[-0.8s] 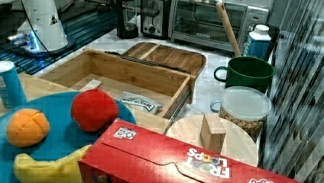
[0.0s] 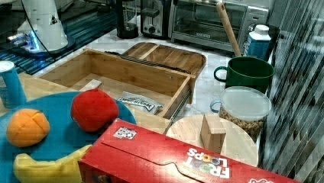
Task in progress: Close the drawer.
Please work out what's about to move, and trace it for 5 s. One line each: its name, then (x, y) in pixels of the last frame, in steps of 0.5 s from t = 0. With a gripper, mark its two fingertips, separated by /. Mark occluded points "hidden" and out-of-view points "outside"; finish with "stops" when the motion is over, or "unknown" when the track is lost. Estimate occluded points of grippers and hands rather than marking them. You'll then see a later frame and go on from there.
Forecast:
wooden drawer with black handle: (123, 88) (123, 88) (123, 88) (123, 88) (123, 88) (123, 88) (121, 89) (117, 93) (107, 102) (97, 111) (87, 121)
black robot gripper: outside outside (161, 18)/(165, 19) (163, 34)/(166, 34) (160, 47)/(163, 48) (156, 61)/(159, 61) (154, 65)/(157, 66) (151, 69)/(154, 69) (144, 75)/(147, 76) (136, 84)/(139, 85) (128, 93)/(131, 94)

